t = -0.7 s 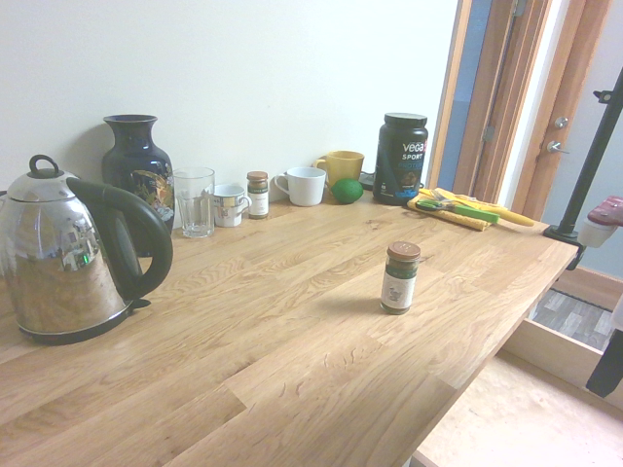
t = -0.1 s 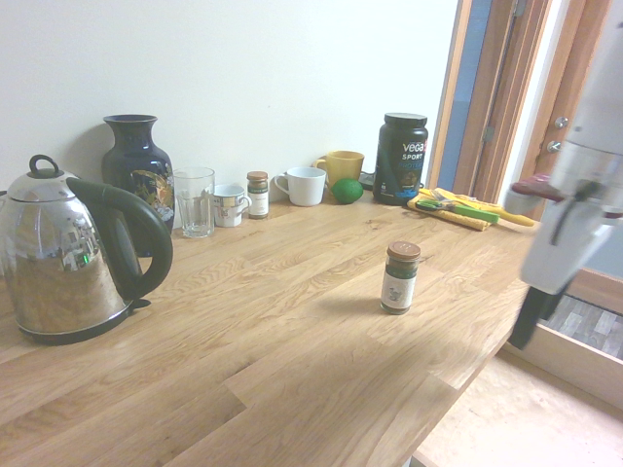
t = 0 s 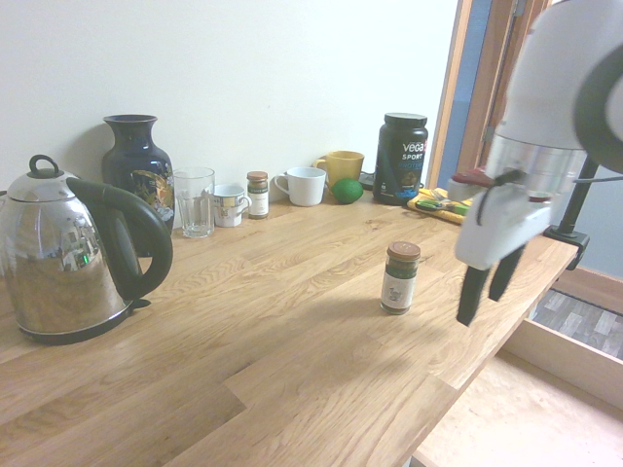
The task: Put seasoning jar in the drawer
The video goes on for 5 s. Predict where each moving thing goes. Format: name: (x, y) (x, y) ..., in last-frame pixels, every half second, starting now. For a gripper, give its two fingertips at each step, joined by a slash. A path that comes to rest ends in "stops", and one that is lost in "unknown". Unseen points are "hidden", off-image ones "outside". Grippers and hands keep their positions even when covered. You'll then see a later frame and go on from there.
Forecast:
seasoning jar with copper lid: (400, 278) (400, 279) (401, 279) (402, 279) (407, 277) (405, 270) (430, 268) (479, 271) (545, 329) (556, 390) (551, 425)
robot gripper: (462, 323)/(494, 299) (431, 317)/(464, 295) (399, 312)/(434, 290) (384, 307)/(418, 288) (393, 304)/(417, 290) (390, 298)/(411, 286) (414, 298)/(433, 286) (460, 304)/(476, 291) (528, 361)/(540, 343) (542, 419)/(551, 400) (538, 448)/(546, 433)

